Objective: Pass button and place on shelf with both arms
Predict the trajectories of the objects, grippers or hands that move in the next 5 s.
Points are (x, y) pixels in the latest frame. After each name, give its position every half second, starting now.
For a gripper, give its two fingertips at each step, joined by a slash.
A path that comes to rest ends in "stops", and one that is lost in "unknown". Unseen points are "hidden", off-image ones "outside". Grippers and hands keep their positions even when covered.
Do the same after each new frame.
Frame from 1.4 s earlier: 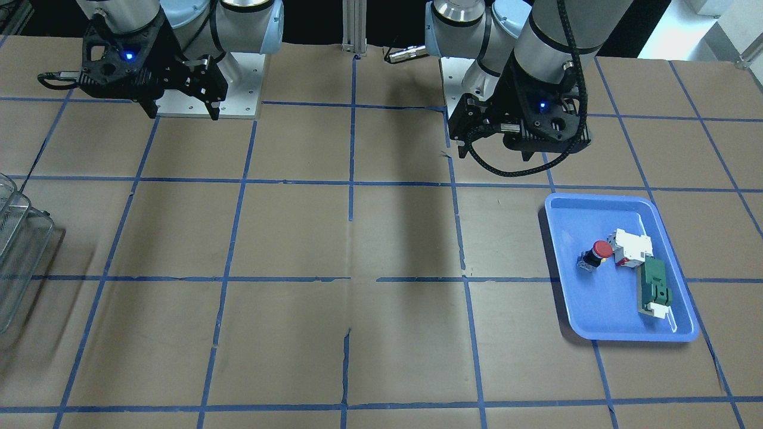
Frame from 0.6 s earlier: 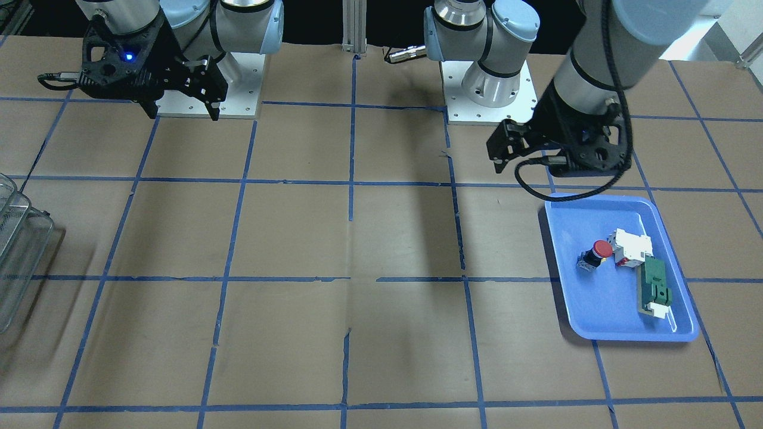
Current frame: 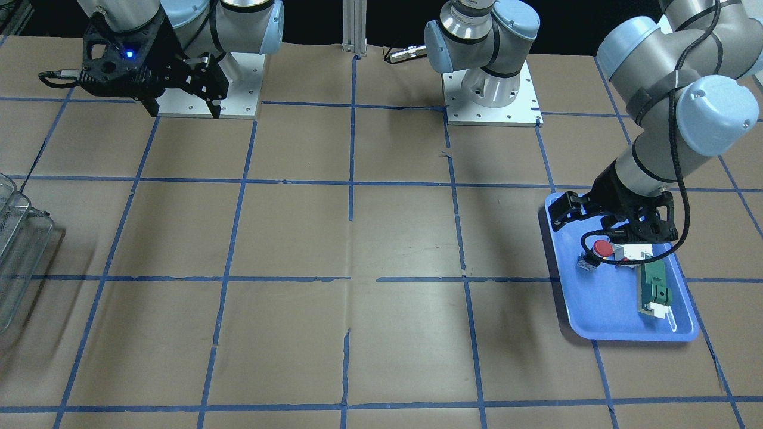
red push button: (595, 255) (595, 255) (595, 255) (595, 255) (588, 252) (580, 249) (502, 229) (396, 202) (303, 176) (267, 152) (256, 144)
robot's left gripper: (599, 226)/(553, 227) (619, 239)/(576, 236) (622, 251)/(581, 247) (614, 254)/(580, 251) (608, 255)/(590, 253) (580, 244)/(564, 243) (467, 233)/(456, 236) (359, 194)/(348, 196) (320, 173)/(308, 175) (283, 148)/(270, 149) (269, 136)/(256, 135)
robot's right gripper: (215, 115)/(157, 113) (215, 116)/(157, 113) (215, 116)/(156, 115) (215, 117)/(157, 116) (211, 119)/(153, 117) (209, 121)/(151, 119) (185, 137)/(130, 131) (168, 156)/(129, 142) (190, 160)/(178, 141) (193, 177)/(200, 144) (198, 189)/(215, 142)

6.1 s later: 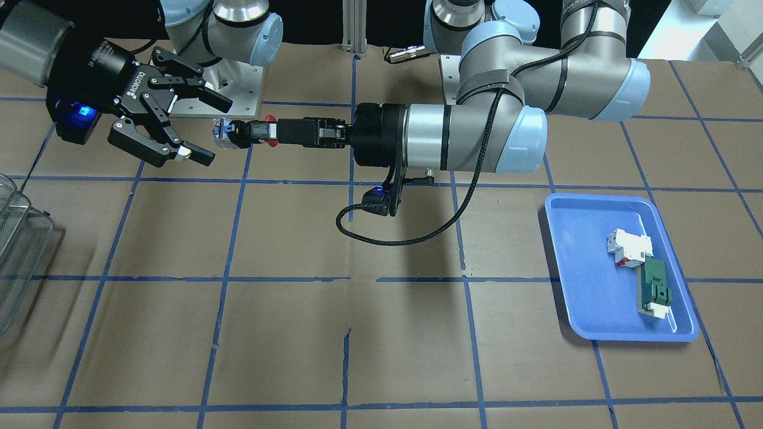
red push button: (244, 132) (245, 132) (245, 131) (246, 130) (248, 127) (250, 125) (230, 131) (201, 140) (158, 148) (66, 148) hidden
robot's left gripper: (263, 130)/(250, 129) (264, 130)/(250, 129) (264, 129)/(250, 128) (264, 129)/(250, 128) (264, 129)/(250, 127) (267, 128)/(250, 126) (281, 128)/(252, 124) (312, 151)/(275, 146) (389, 184)/(342, 185) (471, 196)/(416, 201) (513, 188)/(454, 186)
robot's right gripper: (213, 161)/(231, 111) (222, 158)/(238, 108) (226, 157)/(241, 106) (229, 154)/(245, 104) (241, 140)/(250, 110) (244, 135)/(251, 112) (244, 133)/(249, 116) (215, 147)/(221, 131) (135, 154)/(136, 143) (50, 152)/(37, 142) outside

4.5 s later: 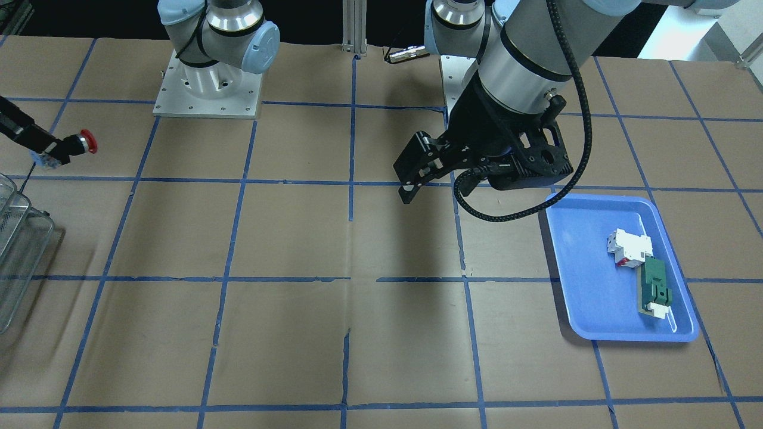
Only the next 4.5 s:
robot's left gripper: (463, 195)/(409, 200) (511, 191)/(451, 189) (542, 160)/(483, 158) (553, 146)/(496, 145) stops
robot's right gripper: (59, 152)/(47, 142) outside outside outside outside outside outside (133, 158)/(70, 152) (203, 136)/(148, 133) (223, 129)/(167, 129)

